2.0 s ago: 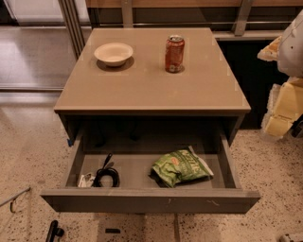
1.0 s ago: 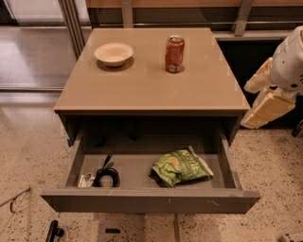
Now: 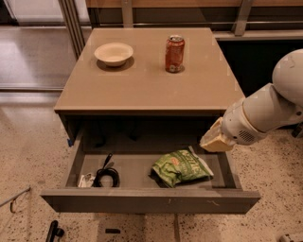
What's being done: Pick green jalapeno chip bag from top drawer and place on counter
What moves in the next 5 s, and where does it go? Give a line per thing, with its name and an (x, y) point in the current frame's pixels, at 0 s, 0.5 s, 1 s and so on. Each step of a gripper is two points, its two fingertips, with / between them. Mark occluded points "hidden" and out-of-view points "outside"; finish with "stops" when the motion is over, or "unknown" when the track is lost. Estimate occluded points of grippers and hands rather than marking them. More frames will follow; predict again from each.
robot gripper: (201, 140)/(201, 145) (196, 143)/(195, 147) (184, 149)/(184, 154) (178, 153)/(178, 160) (176, 149)/(175, 170) (175, 143)/(173, 178) (172, 144)/(170, 175) (170, 145)/(168, 179) (168, 147)/(164, 184) (167, 153)/(164, 185) (166, 158)/(163, 181)

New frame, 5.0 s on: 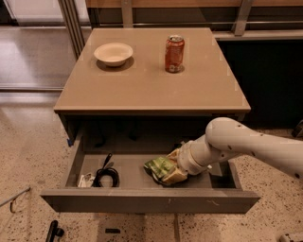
green jalapeno chip bag: (176, 166) (175, 163) (175, 159) (176, 150) (178, 143) (172, 131) (161, 110) (160, 106) (159, 103) (156, 93) (152, 86)
robot gripper: (166, 158)/(163, 181) (166, 158)/(163, 176) (166, 153)/(162, 170) (167, 141)/(161, 159) (168, 131)/(161, 150) (162, 117)/(156, 139) (151, 96)/(147, 120) (150, 93)/(146, 116) (149, 91)/(146, 112) (147, 82)/(144, 101) (145, 75)/(141, 93)

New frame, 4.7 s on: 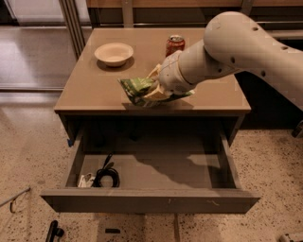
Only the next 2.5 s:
green jalapeno chip bag: (154, 90) (151, 84) (148, 79) (146, 81) (143, 82) (142, 84)
robot gripper: (146, 79)/(143, 98) (144, 73)/(140, 91) (141, 67)/(136, 83) (141, 64)/(137, 87) (140, 62)/(137, 91) (140, 60)/(137, 93)

